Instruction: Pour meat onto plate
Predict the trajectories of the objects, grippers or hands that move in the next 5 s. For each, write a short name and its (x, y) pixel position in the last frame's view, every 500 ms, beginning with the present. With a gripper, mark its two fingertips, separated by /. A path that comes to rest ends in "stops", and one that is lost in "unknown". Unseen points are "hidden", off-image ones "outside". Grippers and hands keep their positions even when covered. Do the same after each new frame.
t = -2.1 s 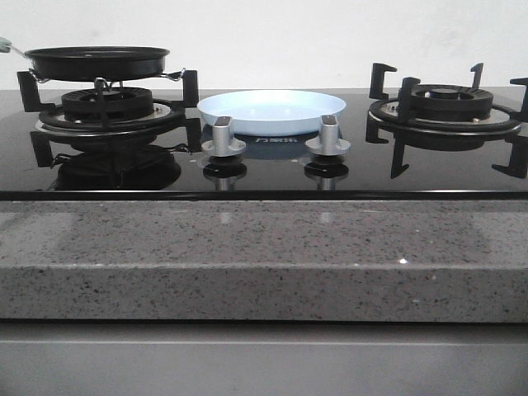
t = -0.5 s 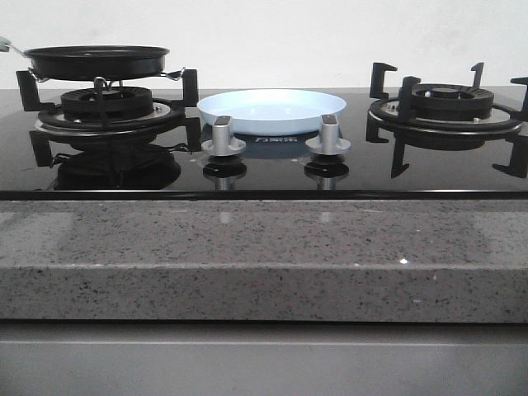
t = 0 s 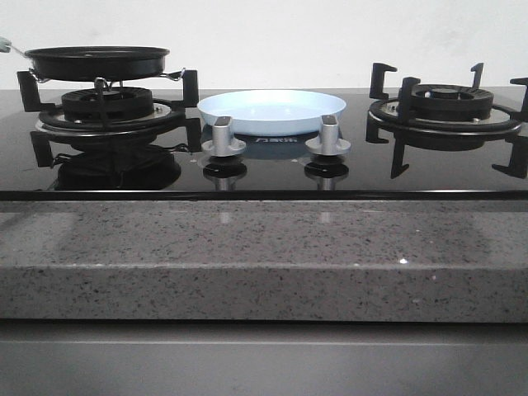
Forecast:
light blue plate: (271, 112) (271, 112) (271, 112) (271, 112) (271, 112) (271, 112) (270, 112) (269, 113) (267, 117) (277, 81) (287, 45)
robot's right gripper: outside outside outside outside outside (365, 12)/(407, 20) (324, 66)/(352, 70) (320, 98)/(345, 100) (329, 104)/(335, 105) (342, 103)/(345, 104) (360, 29)/(363, 30)

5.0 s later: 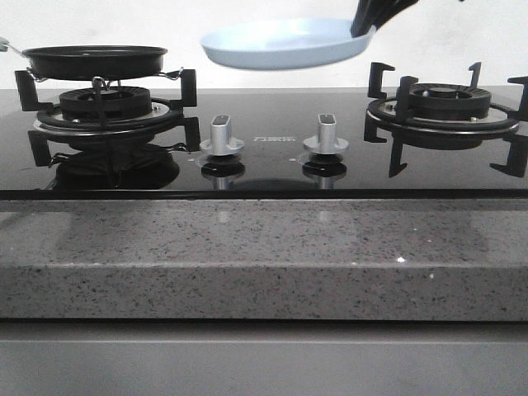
light blue plate: (287, 45) (277, 29) (271, 108) stops
robot's right gripper: (360, 29)/(363, 30) (375, 27)/(377, 28) (362, 87)/(364, 88) stops

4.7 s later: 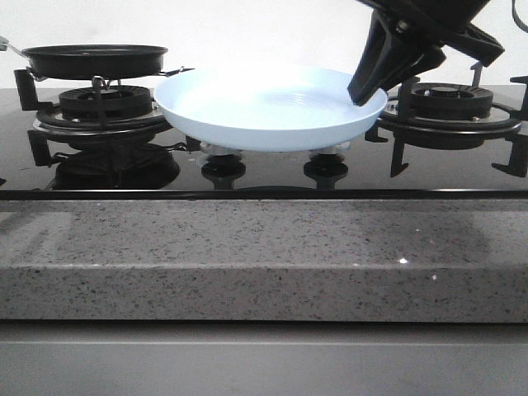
black frying pan: (95, 63) (95, 63) (97, 59) (93, 26) hidden (207, 2) (215, 13) (231, 18) (206, 12) (181, 5) (148, 2)
brown meat slices: hidden hidden (91, 56) (85, 23) hidden hidden (215, 23) (232, 59) (238, 76) (245, 94) (249, 107)

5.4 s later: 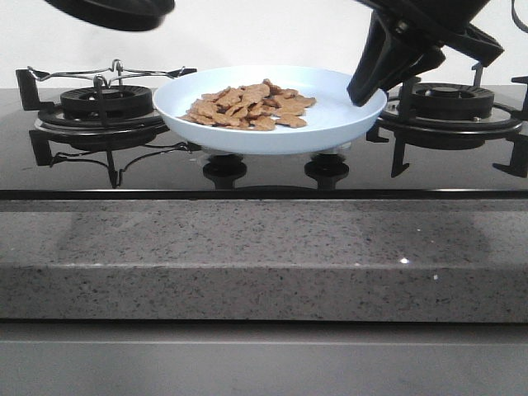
light blue plate: (271, 111) (271, 111) (271, 111) (271, 111) (271, 111) (271, 111) (271, 111) (271, 110) (271, 110) (284, 61) (264, 76)
black frying pan: (107, 7) (98, 46) (103, 51) (103, 60) stops
brown meat slices: (249, 107) (249, 107) (249, 107) (249, 107) (249, 107) (249, 107) (249, 107) (249, 107) (249, 106) (268, 59) (251, 74)
robot's right gripper: (361, 85)/(364, 87) (361, 85)/(364, 87) (361, 85)/(364, 87) (361, 85)/(364, 87) (361, 85)/(364, 87) (361, 85)/(364, 87) (361, 85)/(364, 87) (361, 85)/(364, 87) (361, 85)/(364, 87) (369, 39)/(371, 40) (331, 58)/(333, 59)

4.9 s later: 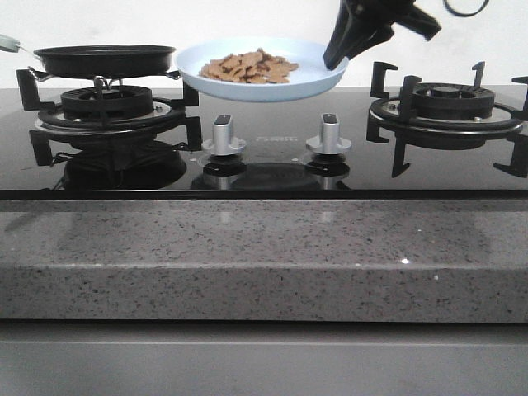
light blue plate: (262, 69) (275, 110) (273, 115) stops
brown meat slices: (249, 68) (263, 110) stops
robot's right gripper: (334, 54)/(336, 55) (338, 90)/(340, 91) (335, 78)/(354, 84) outside outside outside outside outside outside stops

